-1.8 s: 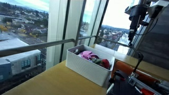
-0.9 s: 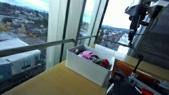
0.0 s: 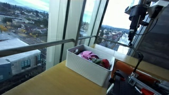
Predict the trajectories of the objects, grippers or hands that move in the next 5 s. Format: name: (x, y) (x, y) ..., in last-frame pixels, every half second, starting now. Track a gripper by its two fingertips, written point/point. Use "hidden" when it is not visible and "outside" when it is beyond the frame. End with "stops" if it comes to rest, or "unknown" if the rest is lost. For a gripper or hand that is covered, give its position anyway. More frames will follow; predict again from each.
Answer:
pink garment: (88, 56) (88, 56) (88, 56) (88, 56) (88, 56) (88, 56) (87, 57) (88, 54) (90, 43) (91, 15) (88, 21)
white knitted garment: (83, 58) (83, 58) (83, 58) (83, 58) (83, 58) (83, 58) (83, 59) (84, 57) (85, 48) (85, 24) (82, 33)
gripper: (130, 41)/(130, 38) (130, 41)/(130, 38) (124, 38)/(123, 35) (102, 33)/(99, 31) (92, 43)/(88, 43) (94, 54)/(89, 55) (92, 61)/(88, 62) (90, 57)/(88, 57) (91, 38)/(90, 37) (92, 5)/(91, 3) outside

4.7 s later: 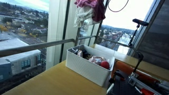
pink garment: (91, 5) (86, 29) (81, 53) (77, 71) (70, 82) (67, 85) stops
white knitted garment: (86, 16) (80, 42) (74, 68) (71, 86) (79, 84) (83, 83) stops
pale peach garment: (93, 59) (93, 59) (93, 59) (93, 59) (93, 59) (93, 59) (94, 60) (94, 62) (93, 60) (92, 55) (90, 51)
gripper: outside outside (75, 37)/(73, 36) (79, 63)/(77, 63) (81, 50)/(77, 49) (91, 42)/(86, 38) (94, 56)/(89, 57) (95, 62)/(90, 64) (92, 64)/(89, 65) (88, 58)/(88, 58) (88, 38)/(87, 38)

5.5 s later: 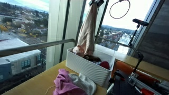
pale peach garment: (87, 34) (80, 13) (79, 29) (78, 48) (77, 60) (75, 71) (74, 81) (70, 83) stops
gripper: (90, 7)/(89, 6) outside outside outside (87, 39)/(87, 38) (82, 55)/(82, 55) (73, 53)/(70, 53) (79, 39)/(71, 37) (90, 49)/(84, 48) (95, 57)/(89, 58) (97, 62)/(92, 64)

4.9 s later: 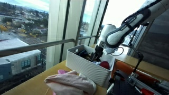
purple checkered garment: (96, 64) (96, 66) (95, 66) (94, 63) (90, 52) (84, 34) (80, 28) (84, 31) (85, 26) (86, 19) (84, 37)
brown plush toy: (92, 58) (91, 58) (90, 58) (88, 55) hidden (89, 57) (89, 57) hidden hidden (89, 57) hidden
round red item: (105, 65) (104, 66) (104, 66) (104, 65) (102, 67) (101, 68) (101, 68) (101, 68) (101, 68) (101, 68) hidden
gripper: (97, 61)/(91, 63) (98, 66)/(93, 68) (96, 67)/(92, 69) (92, 63)/(92, 64) (89, 48)/(88, 48) (88, 19)/(87, 18) (85, 2)/(84, 1) (88, 1)/outside outside outside (93, 6)/(93, 4)

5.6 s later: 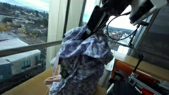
purple checkered garment: (82, 66) (74, 74) (68, 77) (68, 77) (71, 76) (71, 78) stops
gripper: (85, 39)/(84, 39) (75, 56)/(74, 57) (60, 61)/(59, 62) (60, 60)/(59, 60) (71, 57)/(70, 57) (76, 56)/(73, 58) (81, 48)/(75, 51) (89, 46)/(83, 47) (88, 48)/(83, 50) (86, 51)/(81, 53) (85, 49)/(81, 51)

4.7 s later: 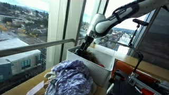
dark teal garment: (81, 54) (82, 55) (83, 56) (84, 57) (83, 55) (83, 51) (82, 45) (83, 39) (84, 33) (86, 26) (85, 28)
brown plush toy: (89, 57) (90, 59) (91, 61) (92, 62) (91, 60) (92, 53) (93, 43) (95, 31) (99, 17) (103, 3) hidden
gripper: (85, 50)/(81, 53) (86, 51)/(83, 54) (89, 59)/(85, 62) (89, 62)/(87, 64) (87, 63)/(87, 63) (85, 53)/(85, 53) (87, 43)/(87, 43) (87, 26)/(87, 26) (91, 9)/(91, 9) outside outside

